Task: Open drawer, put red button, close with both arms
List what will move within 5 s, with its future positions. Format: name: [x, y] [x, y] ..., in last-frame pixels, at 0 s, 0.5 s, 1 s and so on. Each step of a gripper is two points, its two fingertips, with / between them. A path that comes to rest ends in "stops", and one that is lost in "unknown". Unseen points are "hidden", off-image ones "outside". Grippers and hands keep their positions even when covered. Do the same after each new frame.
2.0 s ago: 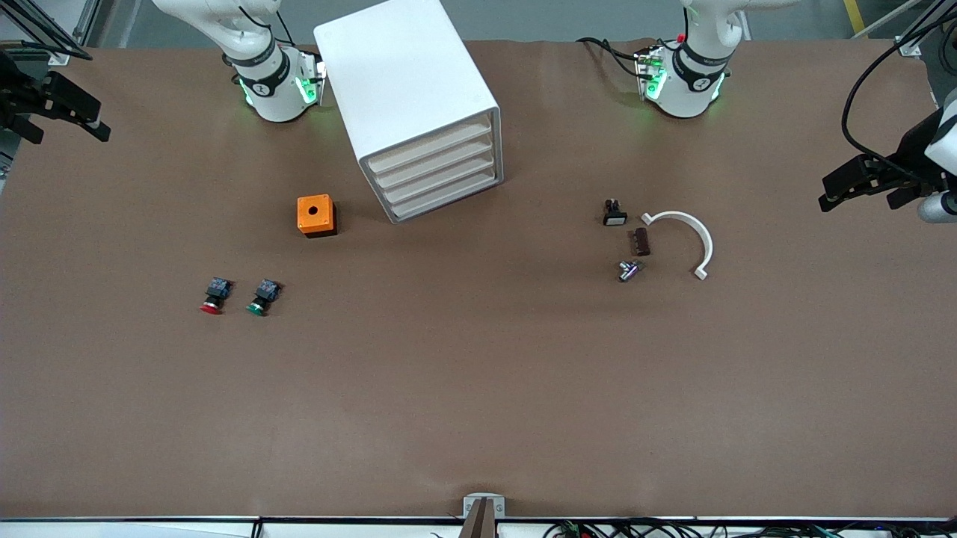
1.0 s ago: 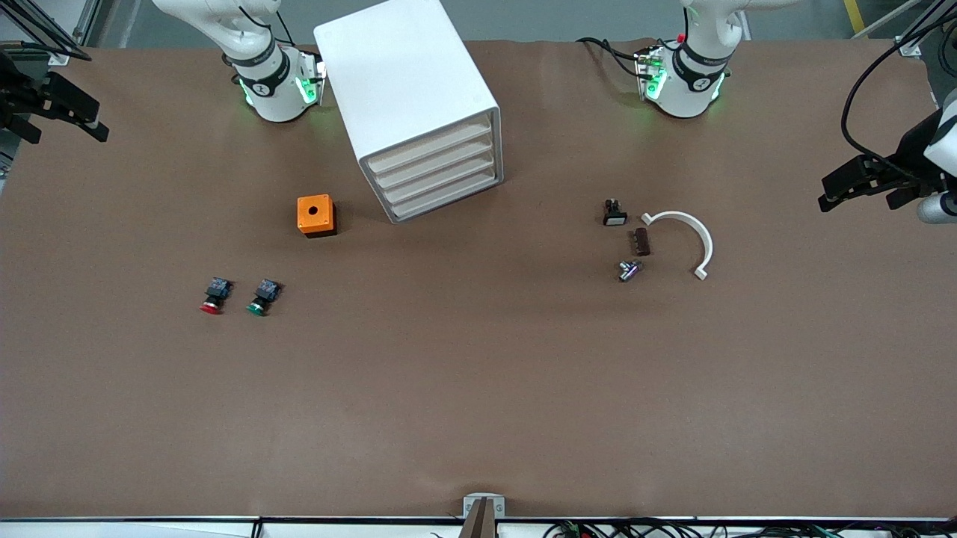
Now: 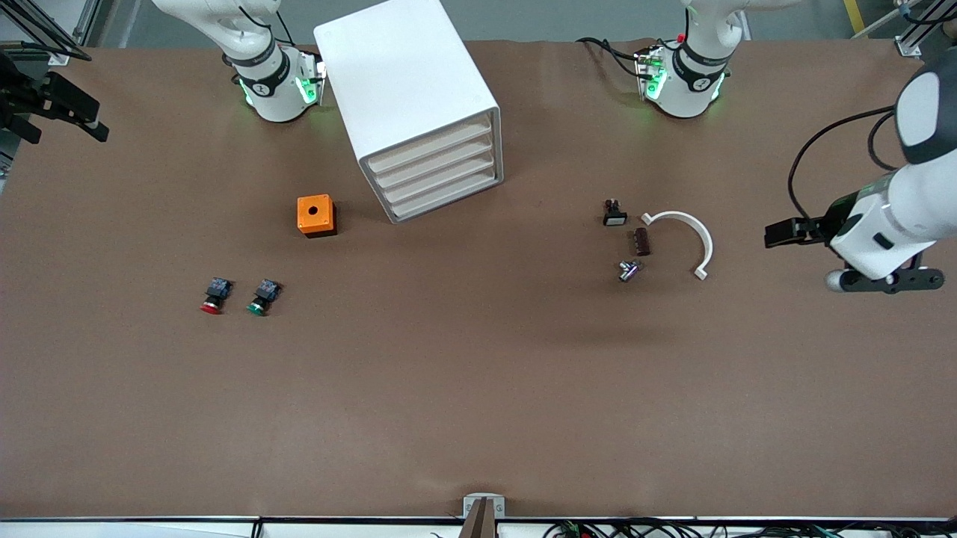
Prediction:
robot's left gripper: [769, 242]/[823, 241] [716, 267]/[766, 260] [669, 289]/[713, 272] [613, 292]/[648, 266] [579, 287]/[609, 254] [552, 277]/[572, 237] [523, 246]/[536, 204] [508, 223]/[513, 186] [494, 202]/[495, 172] [484, 178]/[484, 163] [476, 163]/[476, 149]
robot's right gripper: [42, 138]/[105, 136] [42, 138]/[105, 136] [42, 138]/[105, 135] [42, 137]/[105, 135] [42, 137]/[105, 135] [42, 137]/[105, 135] [42, 137]/[105, 135] [42, 137]/[105, 135] [44, 140]/[107, 138] [71, 189]/[128, 189] [60, 212]/[113, 214]

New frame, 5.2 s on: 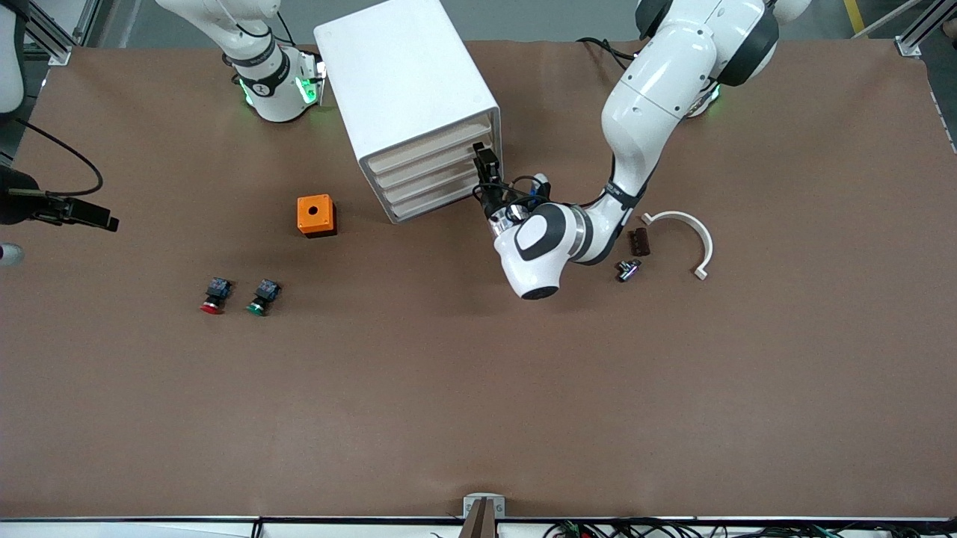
red push button: [215, 296] [215, 296] [215, 296] [215, 296] [215, 296] [215, 296] [215, 296] [215, 296] [211, 293] [227, 269] [282, 227]
white cabinet drawer: [411, 111] [411, 111] [411, 111] [417, 121] [427, 141] [435, 157] [439, 167] stops
robot's left gripper: [477, 157]/[476, 144] [473, 144]/[473, 135] [473, 143]/[473, 138] [479, 153]/[479, 148] [492, 175]/[492, 170] [504, 194]/[504, 189] [510, 203]/[510, 198] [512, 224]/[514, 204] [518, 250]/[532, 217] [539, 273]/[562, 237] [555, 312]/[580, 280]
robot's right gripper: [64, 221]/[115, 227] [127, 254]/[169, 263] [171, 274]/[207, 286] [191, 277]/[224, 292] [202, 276]/[233, 290] [199, 278]/[231, 292] [197, 279]/[229, 293] [203, 282]/[227, 292] [208, 281]/[223, 287] [221, 255]/[236, 265] [282, 204]/[295, 219]

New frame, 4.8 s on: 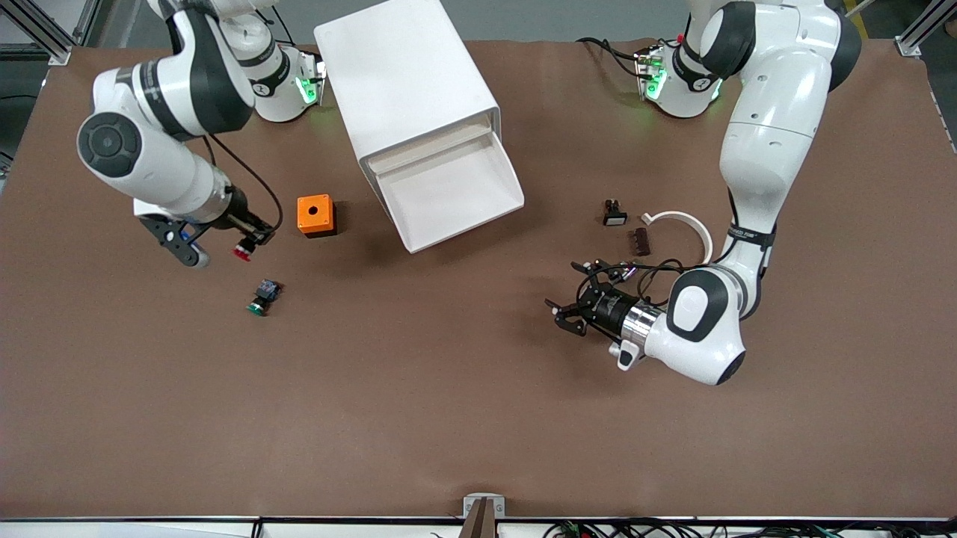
red push button: [248, 244] [322, 207] [373, 190] [416, 187] [444, 193] [451, 191] [458, 190] stops
robot's left gripper: [547, 298]/[570, 264] [568, 326]/[596, 296] [592, 343]/[623, 315] [597, 341]/[632, 316] [578, 334]/[616, 311] [558, 329]/[597, 305] [540, 319]/[579, 295] [534, 316]/[573, 291] [532, 313]/[570, 289] [515, 300]/[554, 279] [500, 285]/[540, 266]
robot's right gripper: [254, 223]/[268, 236] [331, 185]/[343, 200] [383, 171]/[394, 186] [425, 169]/[435, 184] [456, 176]/[466, 191] [464, 172]/[474, 187] [468, 172]/[477, 187] [470, 172]/[481, 189] [457, 162]/[483, 194] [390, 171]/[429, 200] [254, 194]/[307, 213]

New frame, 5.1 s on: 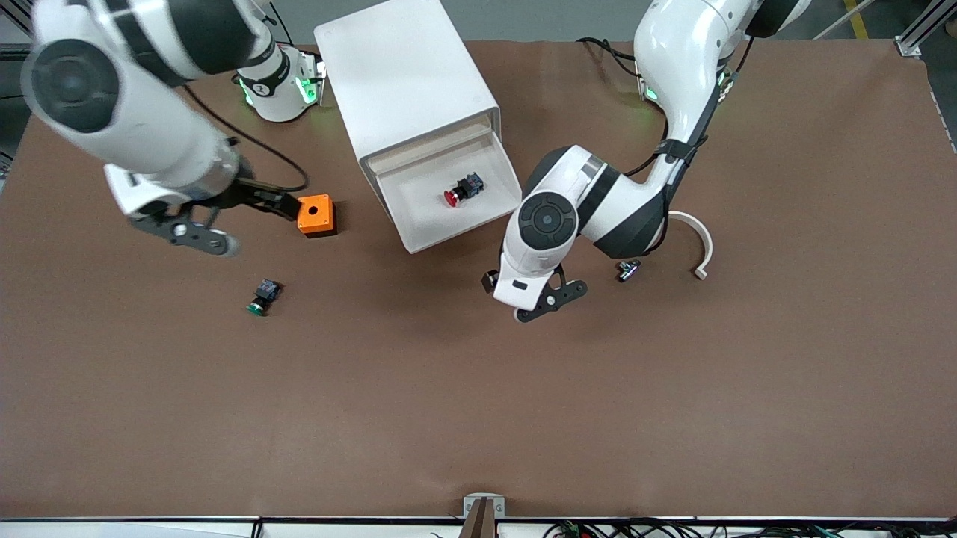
white cabinet drawer: [440, 167] [440, 167] [438, 165] [434, 159] [425, 141] [415, 118] [411, 111] stops
robot's left gripper: [498, 284]/[538, 265] [481, 268]/[521, 252] [465, 252]/[505, 239] [447, 233]/[487, 221] [433, 216]/[473, 205] [426, 197]/[464, 186] [422, 190]/[460, 179] [420, 184]/[457, 173] [419, 182]/[457, 171] [422, 192]/[460, 180] [433, 217]/[472, 201]
robot's right gripper: [236, 197]/[289, 213] [112, 210]/[169, 211] [75, 205]/[132, 206] [75, 204]/[132, 206] [46, 202]/[107, 202] [37, 201]/[100, 201] [15, 192]/[83, 193] [5, 167]/[75, 167] [18, 155]/[84, 155] [27, 146]/[92, 145] [32, 145]/[97, 144]

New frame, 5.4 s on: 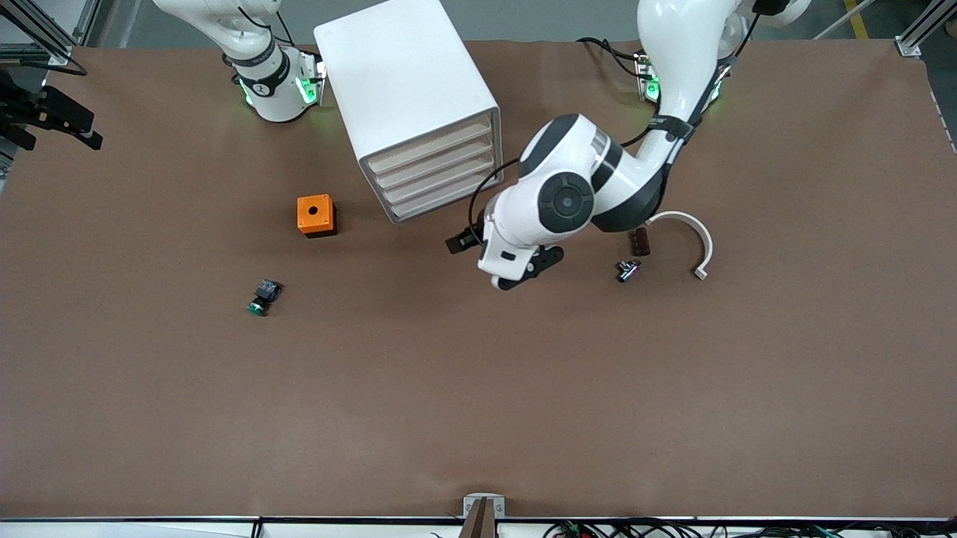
robot's left gripper: [456, 241]/[496, 221] [508, 261]/[545, 234] [586, 300]/[620, 268] [628, 314]/[667, 290] [662, 304]/[708, 296] [687, 295]/[736, 295] [711, 295]/[760, 297] [751, 274]/[802, 277] [792, 228]/[848, 230] [814, 198]/[876, 196] [829, 194]/[893, 191]

